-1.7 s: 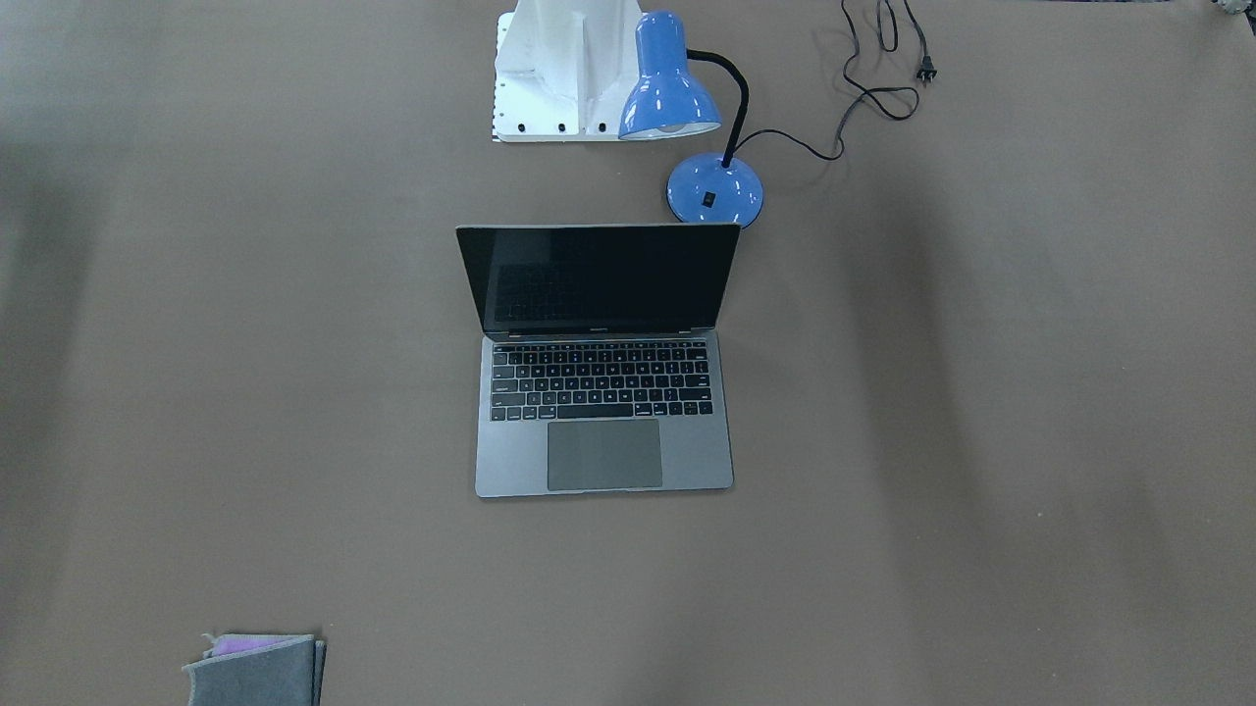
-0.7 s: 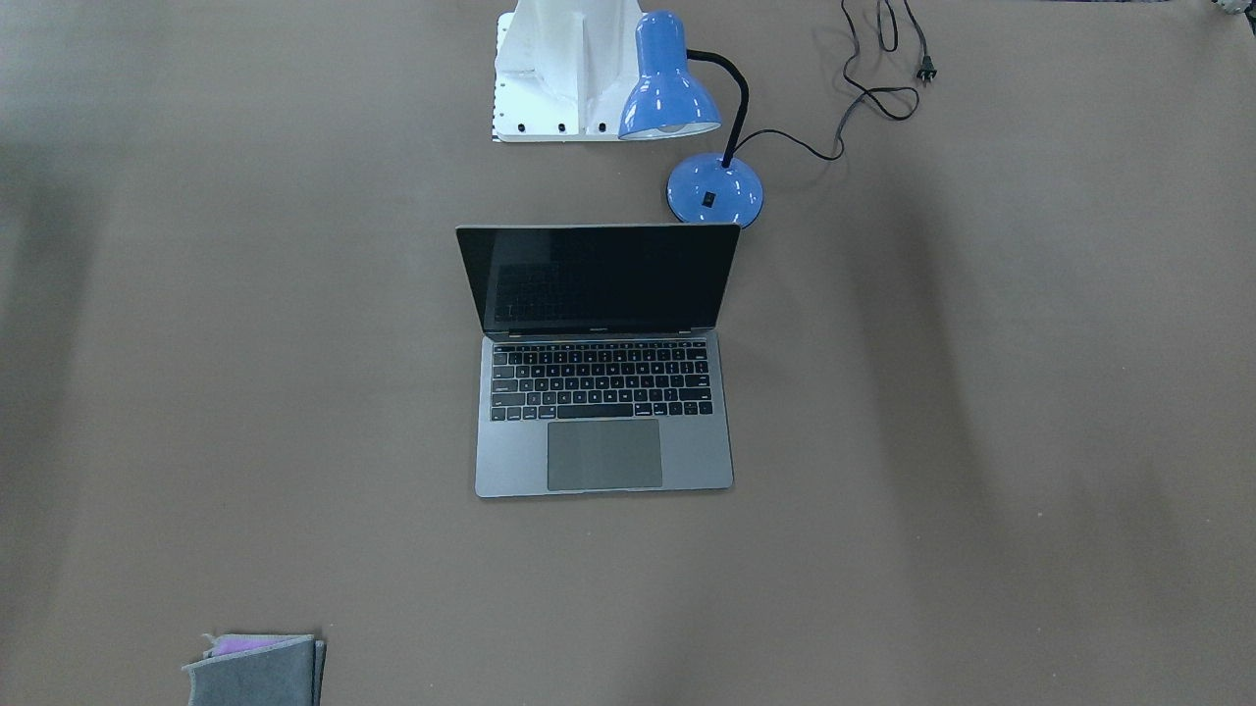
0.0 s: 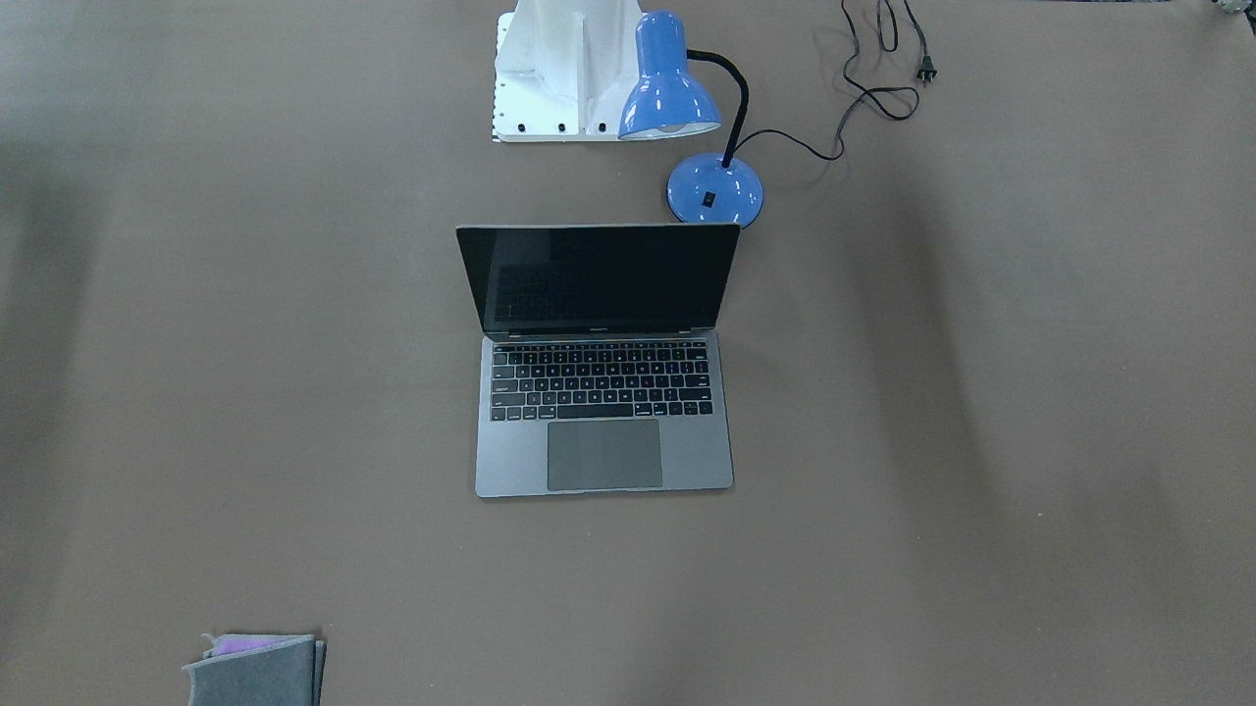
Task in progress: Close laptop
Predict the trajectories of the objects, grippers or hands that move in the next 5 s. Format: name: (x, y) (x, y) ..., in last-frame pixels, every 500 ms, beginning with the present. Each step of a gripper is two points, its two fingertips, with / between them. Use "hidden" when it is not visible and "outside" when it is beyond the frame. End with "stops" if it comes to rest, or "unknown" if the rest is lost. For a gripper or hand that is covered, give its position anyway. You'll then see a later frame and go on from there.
robot's left gripper: outside outside outside outside (1128, 376)/(1065, 375) (944, 314)/(901, 311) (808, 247)/(805, 246) (736, 226)/(736, 225) (704, 215)/(704, 215) (672, 227)/(672, 227) (664, 232)/(664, 232)
robot's right gripper: outside outside outside outside (113, 374)/(29, 388) (277, 311)/(224, 324) (333, 251)/(316, 257) (384, 227)/(384, 227) (460, 207)/(460, 207) (491, 207)/(491, 207) (513, 249)/(513, 249)

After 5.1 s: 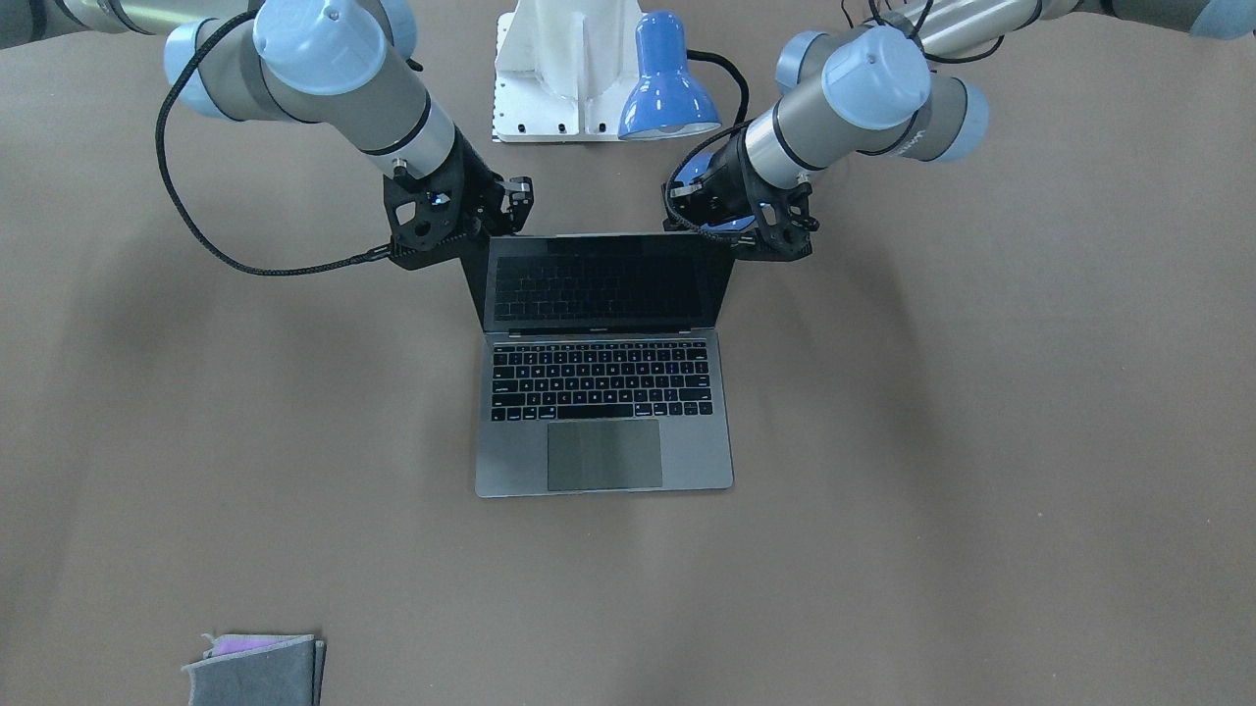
silver laptop: (600, 365) (602, 396) (603, 417) stops
robot's left gripper: (665, 235)/(664, 235) (673, 281)/(673, 281) (666, 355)/(666, 355) (664, 398)/(664, 398) (671, 419)/(671, 420) (673, 428)/(673, 428) (670, 429)/(670, 429) (665, 432)/(665, 432) (658, 428)/(655, 429) (721, 426)/(675, 438) (939, 418)/(885, 436)
robot's right gripper: (514, 254)/(514, 254) (511, 286)/(511, 286) (533, 350)/(533, 350) (538, 400)/(538, 400) (532, 437)/(532, 437) (547, 441)/(547, 441) (542, 449)/(542, 449) (511, 459)/(510, 459) (423, 447)/(373, 452) (267, 442)/(199, 451) (85, 412)/(22, 425)

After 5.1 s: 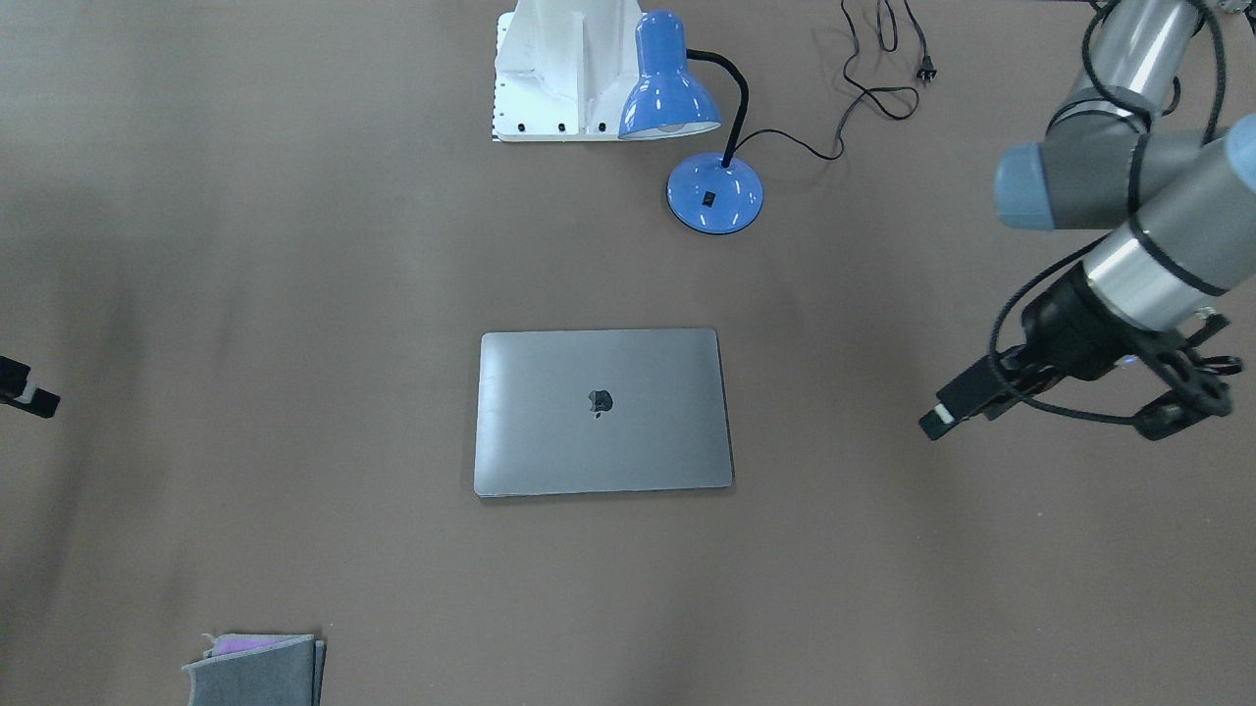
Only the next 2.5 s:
robot's left gripper: (978, 416)/(925, 433) (1181, 404)/(1125, 412) outside outside outside outside
robot's right gripper: (52, 409)/outside outside outside outside stops

